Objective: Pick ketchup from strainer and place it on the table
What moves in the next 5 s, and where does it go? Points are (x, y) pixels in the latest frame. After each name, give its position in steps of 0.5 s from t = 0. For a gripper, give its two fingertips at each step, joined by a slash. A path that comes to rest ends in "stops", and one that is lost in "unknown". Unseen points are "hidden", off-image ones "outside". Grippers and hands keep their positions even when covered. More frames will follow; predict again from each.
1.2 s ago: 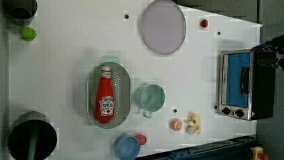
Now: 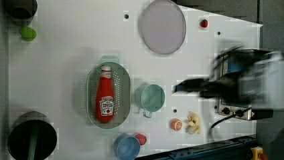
red ketchup bottle: (105, 95) (105, 95) (105, 95) (105, 95) (105, 94) (113, 91) (122, 88) (150, 75) (191, 56) (229, 38) (214, 49)
black robot gripper: (174, 87)/(173, 92) (135, 107)/(152, 110) (116, 105)/(134, 107) (105, 103)/(124, 105) (99, 101)/(115, 102) (105, 99)/(121, 101) (113, 98)/(129, 99) (140, 86)/(157, 88) (181, 65)/(196, 71) (219, 46)/(234, 54) (208, 56)/(223, 63)

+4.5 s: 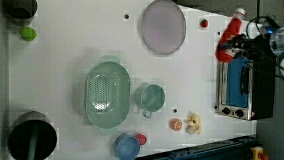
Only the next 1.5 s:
red ketchup bottle: (230, 37) (215, 49) (199, 60) (184, 72)
black robot gripper: (220, 46)/(235, 53) (208, 55)/(223, 62) (197, 65)/(211, 71) (186, 74)/(200, 80)

